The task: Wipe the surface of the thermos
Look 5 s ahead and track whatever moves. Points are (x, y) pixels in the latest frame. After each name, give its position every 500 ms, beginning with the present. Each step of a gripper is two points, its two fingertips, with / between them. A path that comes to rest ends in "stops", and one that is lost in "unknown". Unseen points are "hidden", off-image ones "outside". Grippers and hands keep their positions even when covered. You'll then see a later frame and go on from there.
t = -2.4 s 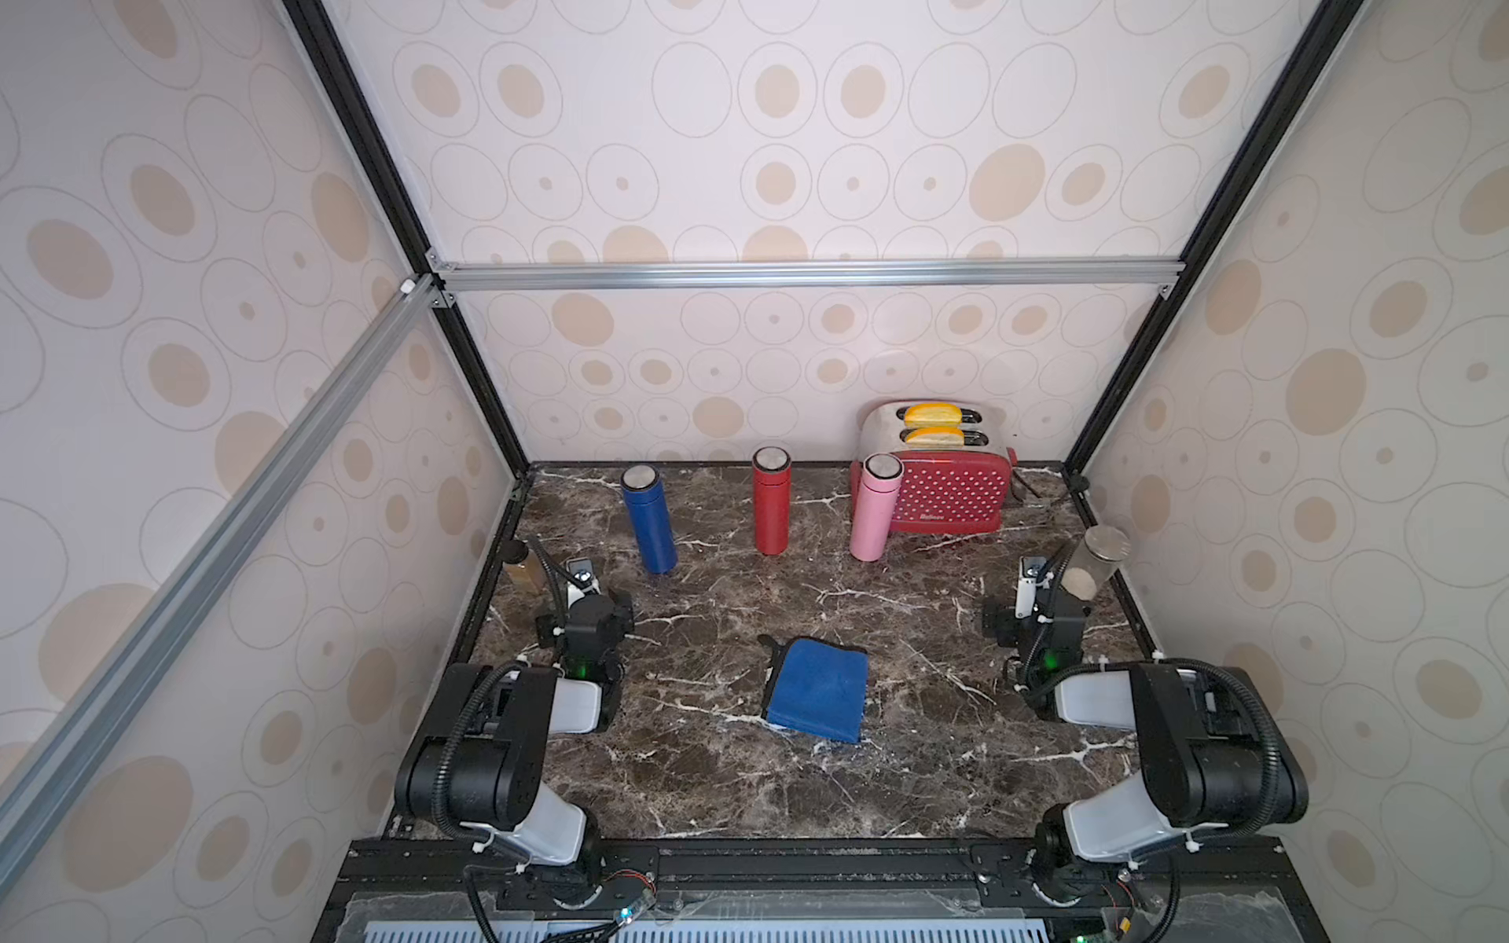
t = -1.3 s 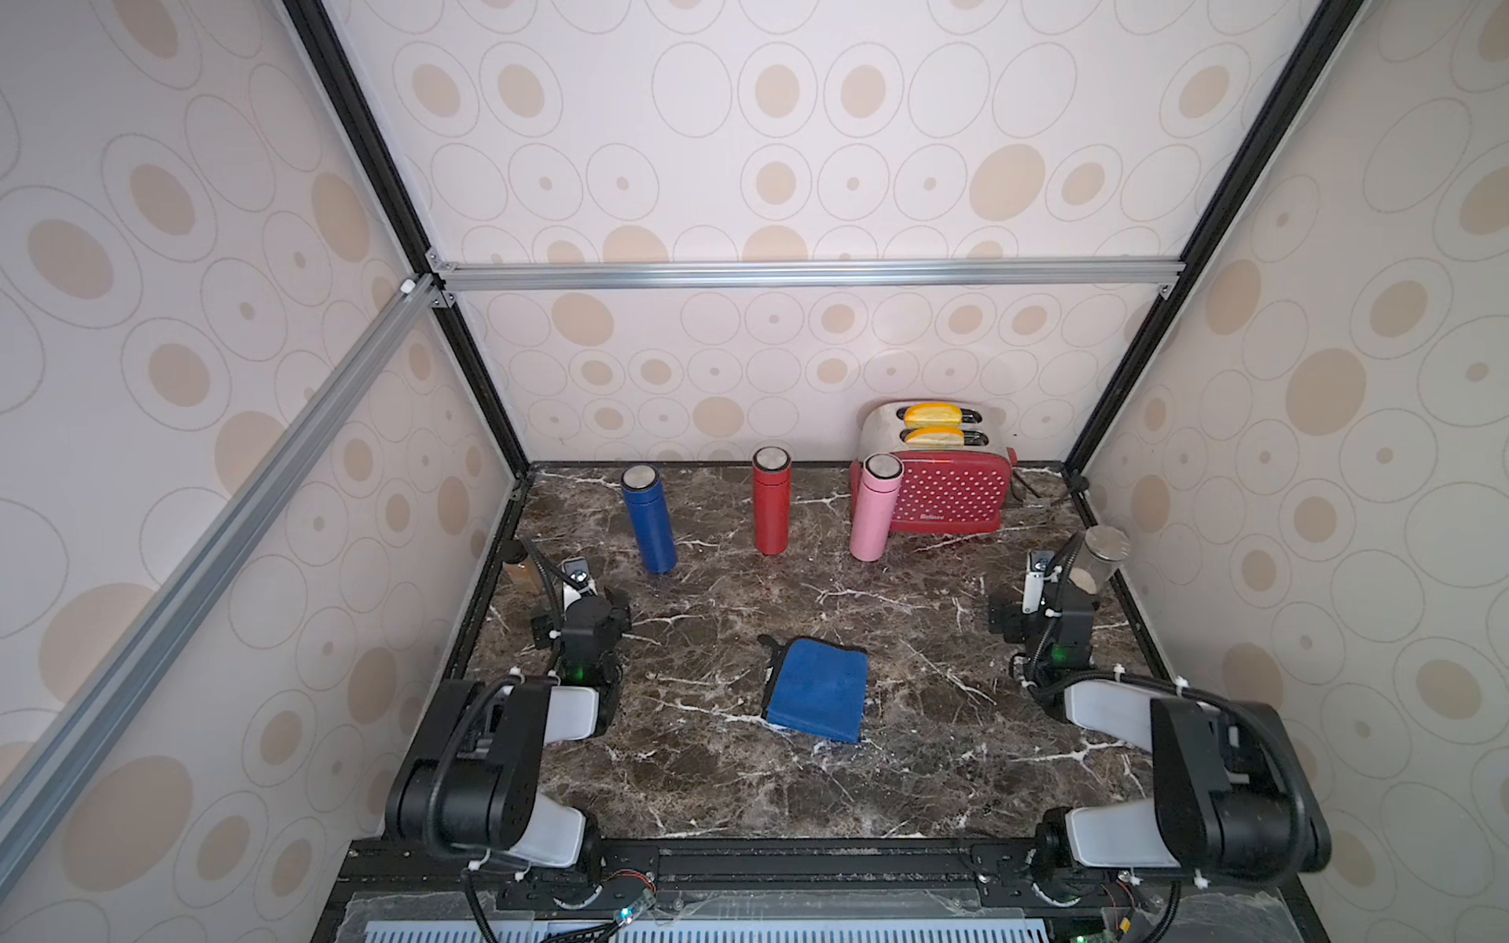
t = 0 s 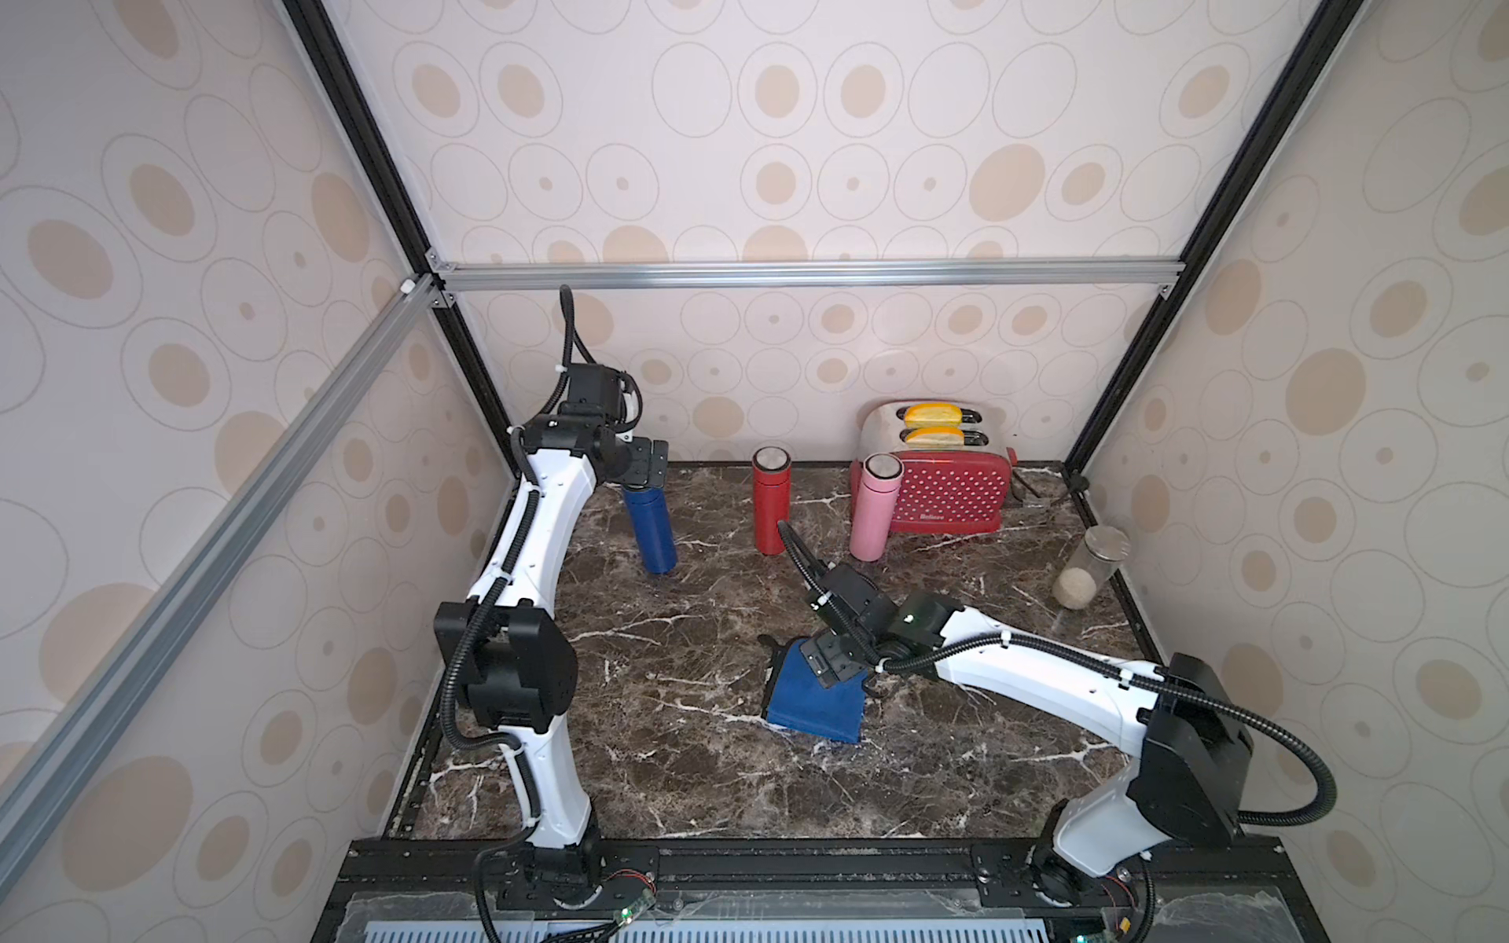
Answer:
blue thermos: (648, 521) (648, 521) (648, 521) (652, 528) (660, 547) (697, 587) (732, 621) (749, 638) stops
blue cloth: (816, 688) (816, 688) (816, 688) (816, 688) (814, 693) (820, 668) (803, 614) (784, 618) (784, 639) (778, 614) (773, 599)
left gripper: (651, 457)/(653, 479) (640, 477)/(665, 489) (634, 490)/(672, 497) (634, 499)/(670, 504) (634, 519)/(670, 516) (676, 583)/(698, 563) (711, 624)/(731, 598) (730, 639)/(751, 613) stops
right gripper: (820, 677)/(839, 653) (804, 691)/(829, 663) (795, 705)/(825, 674) (801, 708)/(827, 679) (809, 698)/(820, 688) (826, 673)/(832, 661) (811, 625)/(814, 615) (791, 622)/(793, 611) (789, 649)/(792, 637) (784, 629)/(786, 617) (779, 613)/(781, 601)

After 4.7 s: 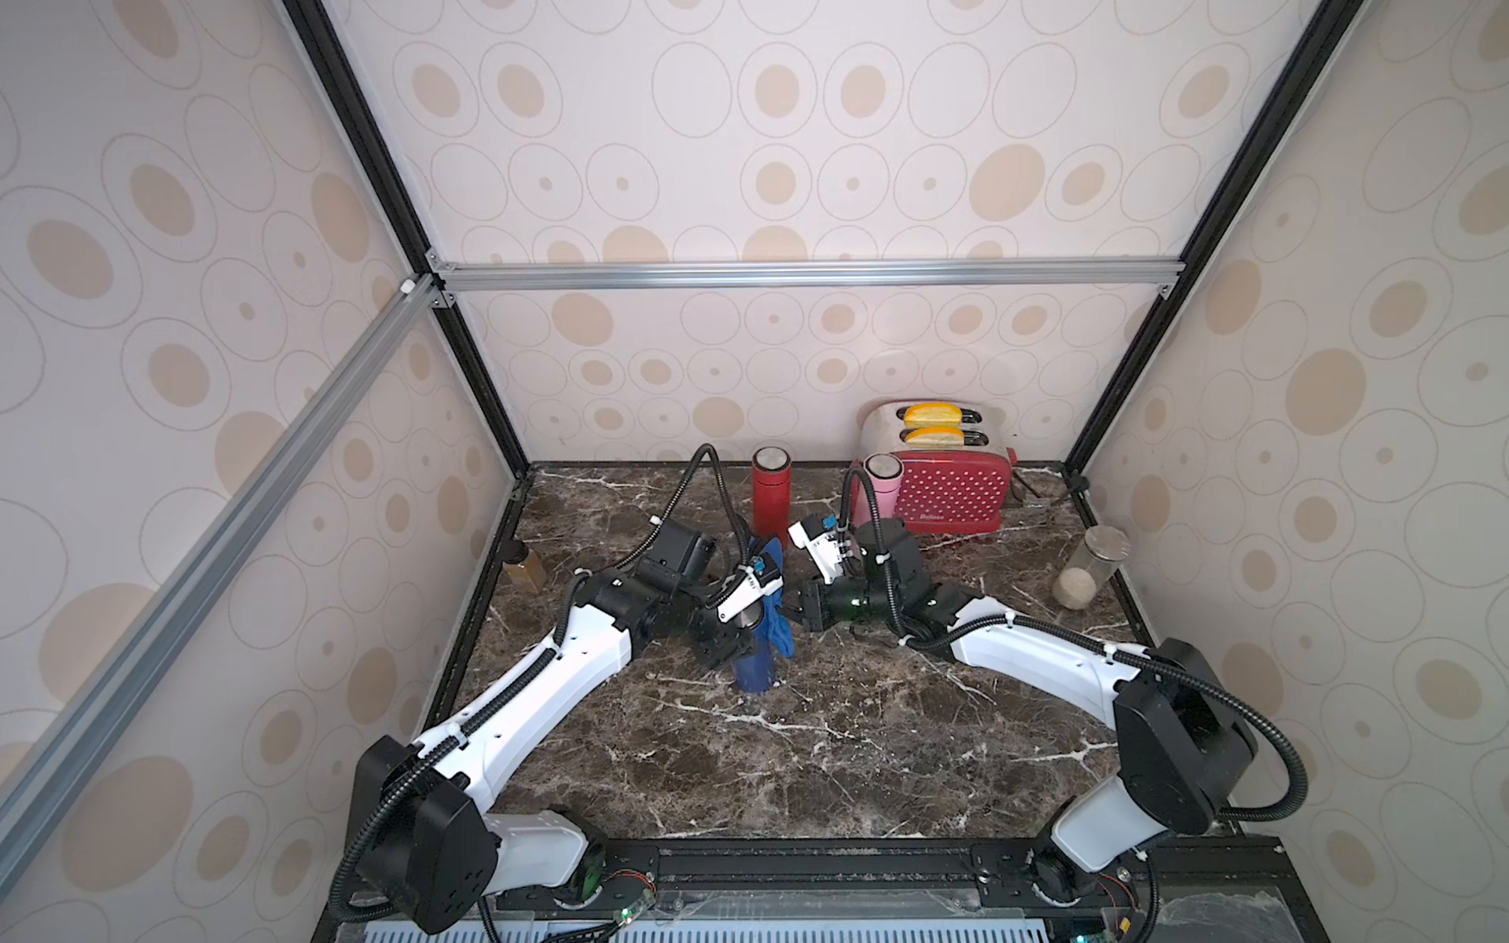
blue cloth: (773, 596) (772, 601) (771, 613) (769, 648) (769, 653) (784, 661) (780, 656) (762, 642) (753, 633) (752, 642) (745, 643)
left gripper: (733, 646)/(757, 622) (729, 642)/(756, 622) (724, 637)/(753, 622) (716, 628)/(746, 620) (714, 624)/(745, 618) (725, 613)/(754, 605) (733, 603)/(762, 591) stops
right gripper: (780, 613)/(783, 601) (778, 613)/(780, 601) (774, 621)/(777, 610) (769, 653)/(772, 642) (770, 658)/(773, 646) (784, 670)/(789, 660) (775, 667)/(784, 659) (754, 654)/(763, 648) (743, 644)/(752, 639) stops

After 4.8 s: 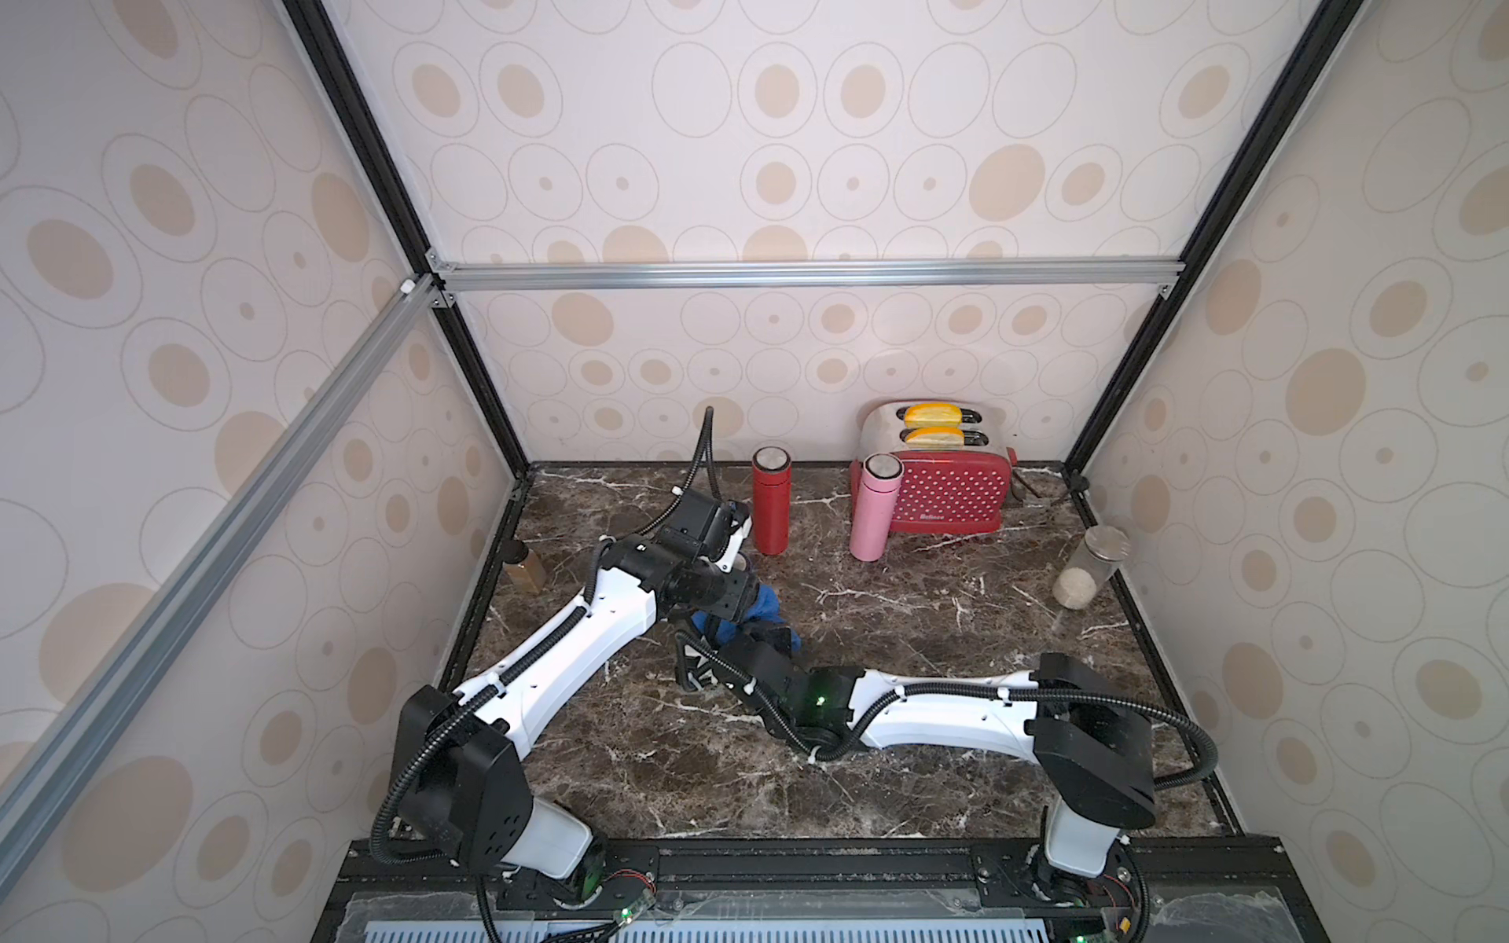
blue thermos: (736, 615) (736, 615) (737, 613) (741, 613) (745, 613) (754, 627) (773, 651) (773, 660) (776, 671) (783, 684) (785, 688)
blue cloth: (747, 625) (743, 665) (724, 650) (761, 666) (797, 681) (846, 670) (795, 596) (797, 615) (796, 632) (781, 632) (770, 611)
left gripper: (724, 604)/(754, 592) (724, 604)/(754, 592) (726, 602)/(756, 589) (731, 603)/(759, 588) (736, 604)/(762, 587) (738, 632)/(759, 606) (754, 653)/(773, 625) (756, 660)/(775, 632) (759, 671)/(778, 642) (764, 688)/(786, 660) (766, 690)/(788, 661)
right gripper: (738, 637)/(747, 632) (736, 667)/(745, 662) (724, 658)/(733, 653) (759, 675)/(769, 669) (795, 693)/(804, 686) (858, 691)/(865, 681) (806, 608)/(809, 599) (806, 623)/(809, 614) (803, 636)/(805, 627) (790, 636)/(792, 627) (784, 628)/(786, 618)

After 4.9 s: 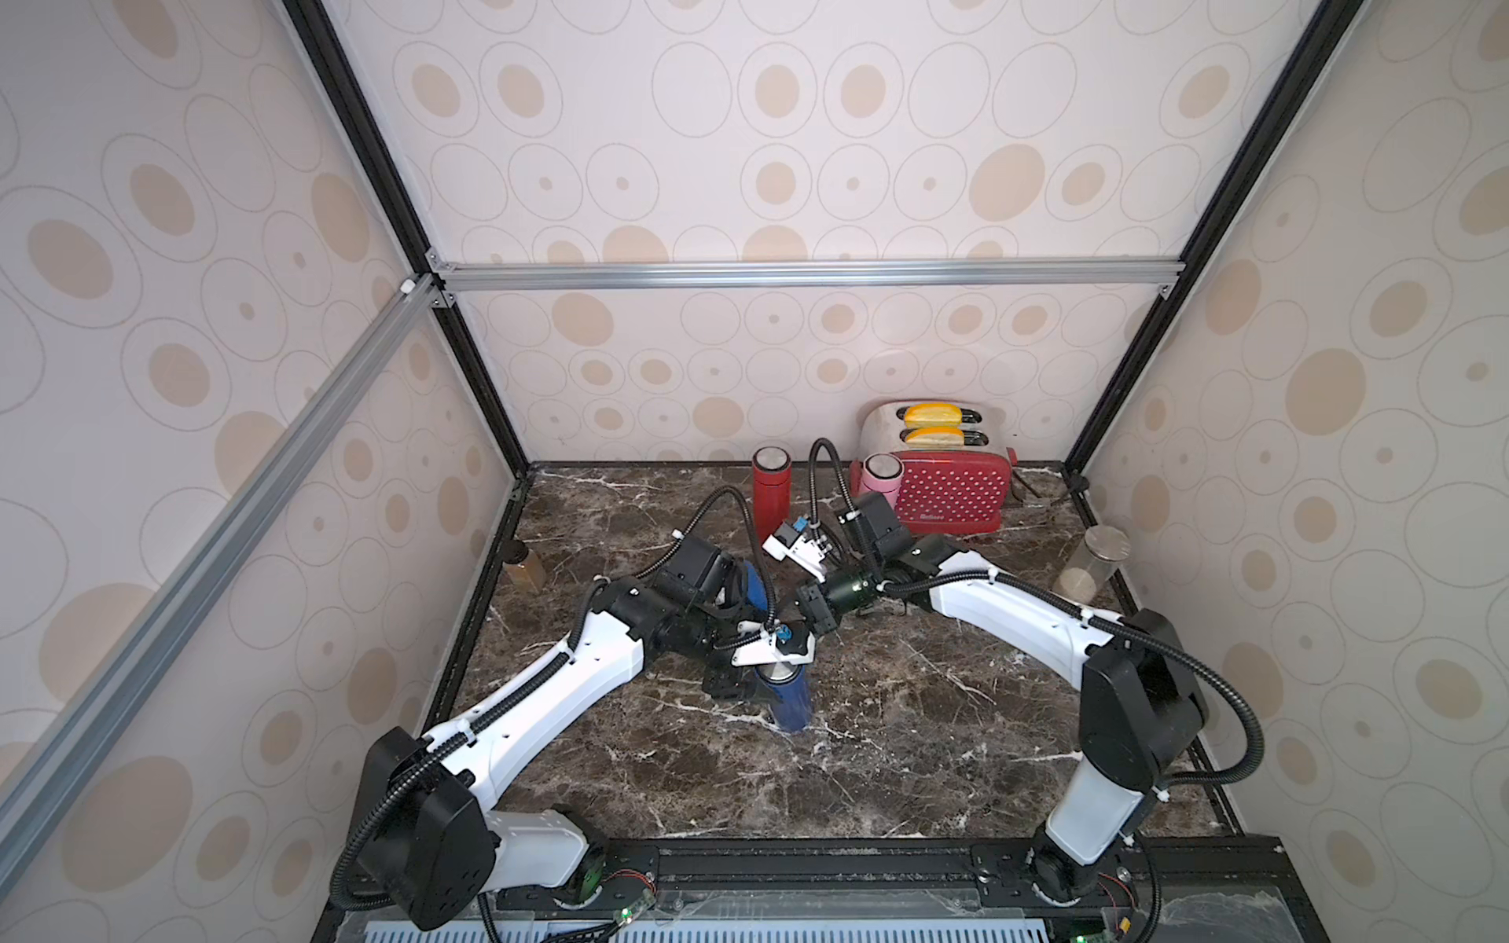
blue cloth: (764, 599) (788, 645) (804, 662) (813, 651) (816, 652) (820, 653) (820, 653) (820, 640) (814, 622) (774, 593) (791, 608)
left gripper: (766, 688)/(788, 660) (766, 693)/(788, 665) (769, 690)/(785, 661) (773, 680)/(781, 649) (784, 678)/(782, 650) stops
right gripper: (780, 618)/(783, 608) (793, 655)/(796, 645) (804, 669)/(806, 659) (813, 663)/(815, 653) (816, 662)/(819, 653) (820, 662)/(822, 653) (820, 662)/(823, 653) (818, 654)/(821, 644) (810, 641)/(814, 632) (774, 622)/(777, 613) (793, 631)/(797, 621)

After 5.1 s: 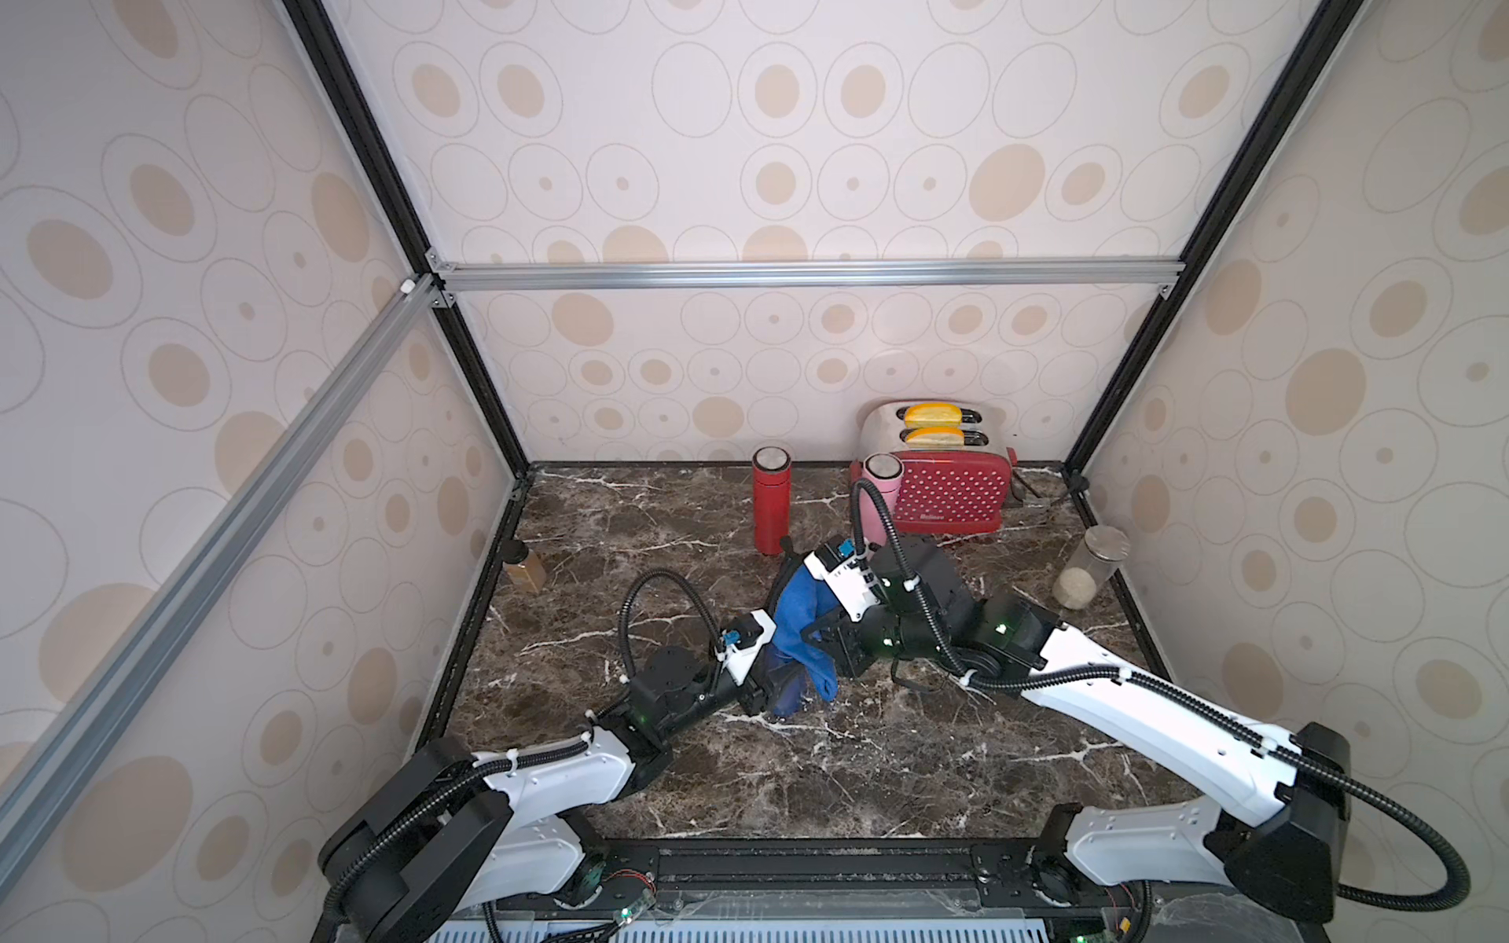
blue thermos: (790, 662) (766, 647) (743, 631) (729, 612) (721, 591) (713, 570) (705, 565) (705, 570) stops
blue cloth: (802, 618) (821, 607) (841, 596) (839, 585) (824, 574) (808, 563) (797, 548) (795, 556) (793, 566) (798, 563) (815, 562)
left gripper: (792, 672)/(773, 648) (755, 652)/(750, 629) (718, 633)/(726, 609) (694, 616)/(704, 591) (679, 602)/(683, 574) (664, 588)/(662, 556) (654, 587)/(649, 554) (654, 590)/(648, 557) (655, 593)/(648, 560) (657, 597)/(654, 564) (658, 588)/(662, 555)
right gripper: (804, 637)/(809, 627) (824, 625)/(828, 615) (843, 613)/(848, 604) (841, 602)/(846, 593) (825, 592)/(828, 582) (808, 582)/(811, 572) (797, 567)/(800, 558) (796, 574)/(798, 565) (795, 583)/(797, 574) (800, 580)/(803, 571) (817, 580)/(820, 571)

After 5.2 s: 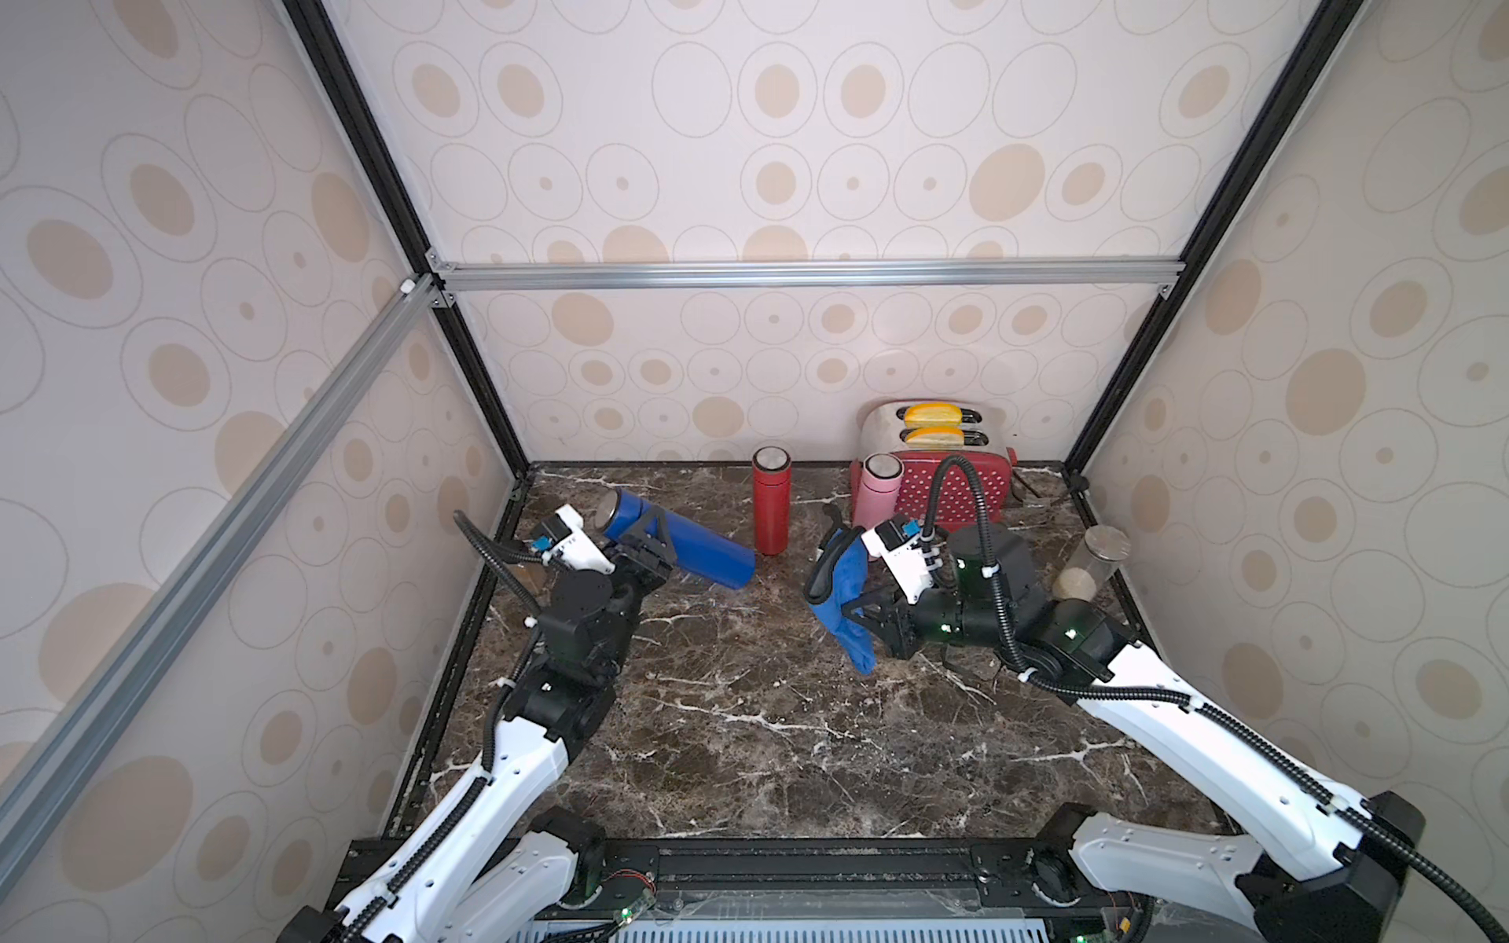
blue thermos: (677, 540) (653, 513) stops
left gripper: (651, 547)/(660, 514) (634, 513)/(666, 505) (627, 502)/(665, 497) (626, 499)/(667, 494) (620, 495)/(676, 491) (619, 487)/(678, 483) (645, 432)/(691, 433) (761, 445)/(797, 448) (757, 476)/(798, 480) (756, 481)/(796, 486) (754, 486)/(790, 490)

